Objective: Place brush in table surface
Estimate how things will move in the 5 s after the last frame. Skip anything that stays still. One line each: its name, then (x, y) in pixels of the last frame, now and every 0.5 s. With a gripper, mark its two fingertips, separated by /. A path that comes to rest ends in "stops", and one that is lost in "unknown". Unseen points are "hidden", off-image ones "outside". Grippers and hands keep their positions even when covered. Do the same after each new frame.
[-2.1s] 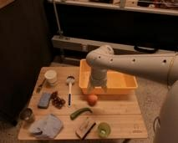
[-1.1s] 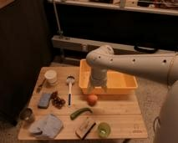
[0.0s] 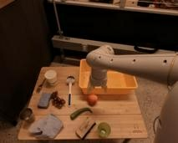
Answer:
robot's right gripper: (88, 91)/(105, 89) (79, 82)/(95, 80) (69, 73)/(84, 70) (63, 70)/(79, 66) (60, 77)/(75, 73) (57, 79)/(71, 74) (61, 81)/(74, 77) (62, 82)/(75, 79) (62, 83)/(76, 81) (61, 85)/(74, 82) (61, 85)/(74, 82)

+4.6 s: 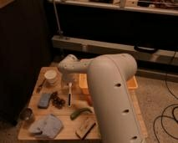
white dish brush with black grip: (70, 89) (70, 89) (70, 89) (70, 89) (70, 88) (70, 84) (70, 81) (70, 78) (69, 82) (68, 86) (67, 89)
robot's right gripper: (61, 85)/(74, 82) (62, 85)/(75, 82) (62, 86)/(74, 83) (68, 86)/(69, 85) (67, 84)/(68, 83) (68, 77)/(69, 77) (68, 72)/(70, 72) (68, 71)/(69, 71) (64, 75)/(65, 75) (63, 81)/(64, 80) (63, 84)/(65, 83)

